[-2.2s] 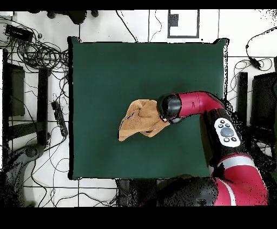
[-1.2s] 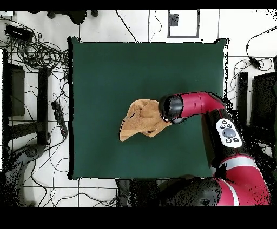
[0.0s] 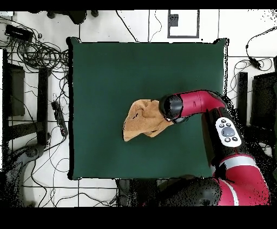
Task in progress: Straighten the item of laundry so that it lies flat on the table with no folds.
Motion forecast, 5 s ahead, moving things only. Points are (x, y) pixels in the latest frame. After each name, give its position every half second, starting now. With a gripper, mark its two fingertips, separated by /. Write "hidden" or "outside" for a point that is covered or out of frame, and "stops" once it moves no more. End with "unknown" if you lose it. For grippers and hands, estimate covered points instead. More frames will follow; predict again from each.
tan towel: (147, 118) (161, 118) (184, 115) (188, 116) stops
gripper: (175, 114)/(175, 114) (197, 110)/(197, 110) (225, 115)/(225, 115) (227, 119)/(227, 119) (223, 124)/(223, 124) (215, 127)/(215, 127) (203, 117)/(203, 117) (194, 105)/(194, 105) (190, 101)/(190, 101) (176, 95)/(176, 95) (164, 93)/(164, 93)

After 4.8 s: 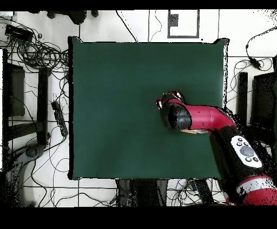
gripper: (167, 94)/(167, 94) (164, 94)/(164, 94) (168, 96)/(168, 96) (166, 100)/(166, 100) (167, 98)/(167, 98) (167, 98)/(174, 95) (167, 97)/(174, 94) (167, 96)/(175, 94) (168, 94)/(175, 92) (172, 91)/(173, 90) (173, 90)/(173, 90)

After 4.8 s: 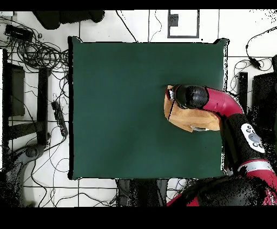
tan towel: (191, 112) (191, 112) (190, 112) (184, 106) (176, 99) (169, 91) (164, 86) (158, 84) (146, 79) (141, 75) (141, 77)
gripper: (173, 90)/(173, 90) (173, 90)/(173, 90) (171, 89)/(171, 89) (160, 81)/(160, 81) (148, 76)/(148, 76) (140, 71)/(140, 71) (141, 67)/(141, 67) (135, 71)/(135, 71) (124, 65)/(124, 65) (134, 61)/(134, 61) (136, 70)/(136, 70)

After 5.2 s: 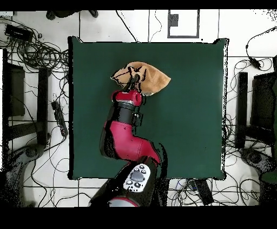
tan towel: (142, 78) (139, 78) (137, 78) (136, 78) (136, 80) (134, 81) (134, 82) (133, 83) (131, 86) (130, 88) (129, 92)
gripper: (136, 75)/(136, 75) (127, 80)/(127, 80) (120, 82)/(120, 82) (124, 86)/(124, 86) (123, 93)/(123, 93) (117, 102)/(117, 102) (113, 105)/(113, 105) (109, 103)/(109, 103) (106, 113)/(106, 113) (107, 116)/(107, 116) (108, 121)/(108, 121)

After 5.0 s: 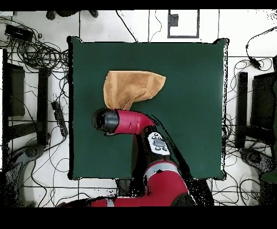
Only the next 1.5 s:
tan towel: (129, 92) (127, 96) (126, 98) (126, 101)
gripper: (108, 121)/(108, 121) (105, 127)/(105, 127) (105, 126)/(105, 126) (100, 128)/(108, 125)

